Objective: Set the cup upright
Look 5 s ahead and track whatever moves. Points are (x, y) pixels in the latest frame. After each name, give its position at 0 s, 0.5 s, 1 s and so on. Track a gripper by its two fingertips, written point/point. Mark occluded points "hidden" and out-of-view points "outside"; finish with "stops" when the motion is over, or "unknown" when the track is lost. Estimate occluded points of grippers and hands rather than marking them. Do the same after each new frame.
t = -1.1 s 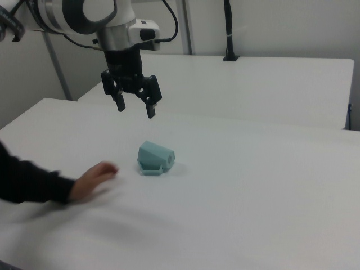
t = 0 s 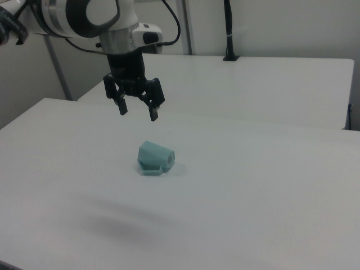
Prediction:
teal cup with handle: (156, 157) (156, 157) (156, 157) (156, 157) (156, 157) (156, 157) (156, 157) (156, 157) (154, 151) (150, 141) (146, 131)
gripper: (154, 118)/(126, 113) (144, 101)/(124, 103) (126, 98)/(116, 111) (120, 108)/(113, 125) (124, 121)/(117, 139) (138, 130)/(131, 148) (146, 134)/(140, 151) (152, 137)/(145, 153) (155, 146)/(154, 148) (158, 146)/(157, 148) (150, 125)/(149, 127)

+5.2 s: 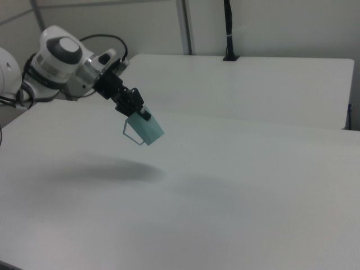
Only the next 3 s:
teal cup with handle: (145, 127) (131, 140) (135, 153) (141, 166) (143, 171) stops
gripper: (148, 118)/(147, 119) (140, 136)/(138, 135) (152, 160)/(150, 159) (153, 168)/(152, 166) (153, 172)/(151, 170) (158, 171)/(145, 159) (152, 135)/(134, 122)

